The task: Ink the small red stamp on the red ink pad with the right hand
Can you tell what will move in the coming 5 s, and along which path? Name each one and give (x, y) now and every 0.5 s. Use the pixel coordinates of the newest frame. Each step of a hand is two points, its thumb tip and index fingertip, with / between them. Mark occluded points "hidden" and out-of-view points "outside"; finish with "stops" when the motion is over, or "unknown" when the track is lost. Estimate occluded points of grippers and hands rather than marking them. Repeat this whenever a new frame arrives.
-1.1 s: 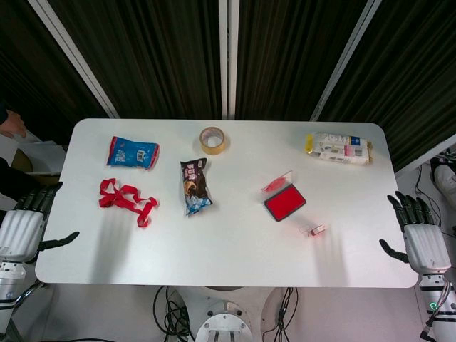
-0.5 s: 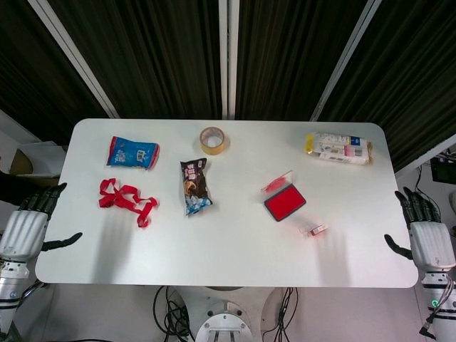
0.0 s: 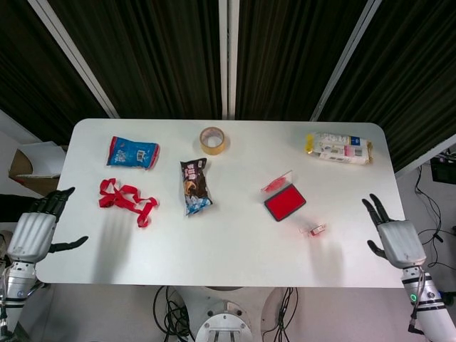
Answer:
small red stamp: (317, 231) (317, 231) (317, 231) (317, 231) (317, 230) (316, 229) (315, 228) (309, 219) (298, 204) (288, 202) (288, 202)
left robot hand: (88, 237)/(75, 188) (85, 239)/(71, 190) (85, 239)/(73, 190) (83, 239)/(71, 190) (82, 239)/(69, 190) (80, 239)/(67, 190) (79, 239)/(66, 190) (78, 238)/(64, 190) stops
right robot hand: (368, 241)/(362, 199) (336, 238)/(323, 202) (321, 231)/(312, 209) (318, 232)/(314, 220) (317, 231)/(315, 223) (317, 230)/(315, 224) (316, 230)/(314, 223) (308, 221)/(306, 214) (296, 207)/(294, 199) (286, 204)/(284, 197) (286, 204)/(284, 197)
human hand: outside outside outside outside outside outside (11, 177)/(23, 176) (10, 174)/(20, 173) (9, 170)/(15, 167) (1, 145)/(3, 143) (6, 157)/(14, 155)

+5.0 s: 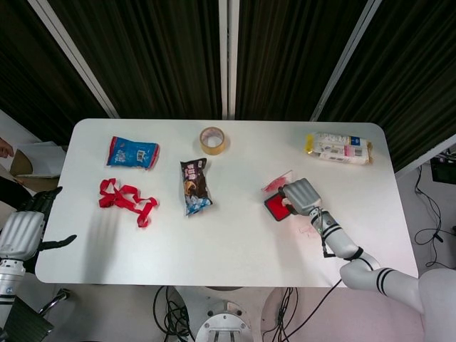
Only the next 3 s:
small red stamp: (288, 202) (295, 207) (306, 220) (309, 227) stops
right robot hand: (286, 204)/(284, 197) (294, 209)/(292, 201) (306, 222)/(304, 215) (310, 229)/(307, 223) (310, 230)/(307, 224) (311, 230)/(303, 220) (313, 233)/(296, 209)
human hand: (6, 157)/(14, 155) (9, 160)/(16, 158) (5, 152)/(12, 150) (5, 155)/(13, 153) (9, 165)/(17, 163) (6, 162)/(12, 161) (1, 149)/(7, 148)

